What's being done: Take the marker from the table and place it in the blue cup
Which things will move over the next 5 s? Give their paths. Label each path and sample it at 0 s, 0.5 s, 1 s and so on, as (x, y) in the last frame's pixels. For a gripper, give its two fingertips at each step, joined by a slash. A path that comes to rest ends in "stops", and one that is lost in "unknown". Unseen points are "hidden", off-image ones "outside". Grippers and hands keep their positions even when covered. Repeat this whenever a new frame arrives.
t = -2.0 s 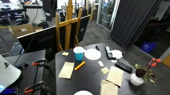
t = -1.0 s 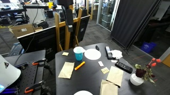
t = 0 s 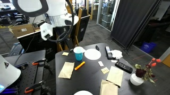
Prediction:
gripper: (72, 52)/(67, 45) (72, 54)/(67, 47) (73, 55)/(68, 48) (75, 59)/(69, 53) (76, 61)/(70, 55) (79, 63)/(72, 58) (81, 65)/(75, 60) (83, 66)/(76, 61) (83, 67)/(76, 62) (83, 67)/(77, 63) (82, 68)/(79, 66)

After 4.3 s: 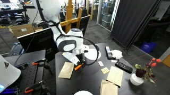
orange marker: (80, 66) (80, 66) (82, 65) (83, 62) (83, 54) (82, 45) (82, 41) (81, 41) (80, 42) (80, 41) hidden
gripper: (83, 67)/(77, 63) (82, 68)/(79, 65) (82, 67)/(81, 66) (84, 63)/(83, 62) (85, 55)/(83, 53) (83, 45)/(82, 44) (83, 42)/(81, 41) (83, 42)/(81, 41) (81, 43)/(79, 42) (81, 41)/(80, 40) (84, 38)/(82, 38)

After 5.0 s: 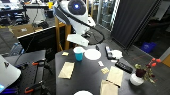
orange marker: hidden hidden hidden hidden hidden hidden hidden (79, 41) (79, 43) (79, 45) (79, 47)
gripper: (84, 38)/(82, 38) (82, 37)/(80, 37) (79, 35)/(77, 35) (78, 35)/(76, 35) (77, 35)/(75, 35) (78, 34)/(76, 35) (79, 37)/(77, 37) (79, 41)/(77, 41) (79, 44)/(77, 44) (80, 46)/(78, 46) (80, 47)/(78, 47)

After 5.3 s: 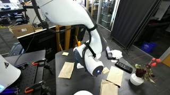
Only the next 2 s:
orange marker: (79, 48) hidden hidden (78, 55) (78, 55)
gripper: (80, 48)/(78, 48) (82, 49)/(76, 49) (83, 47)/(75, 48) (83, 40)/(74, 42) (82, 37)/(73, 38)

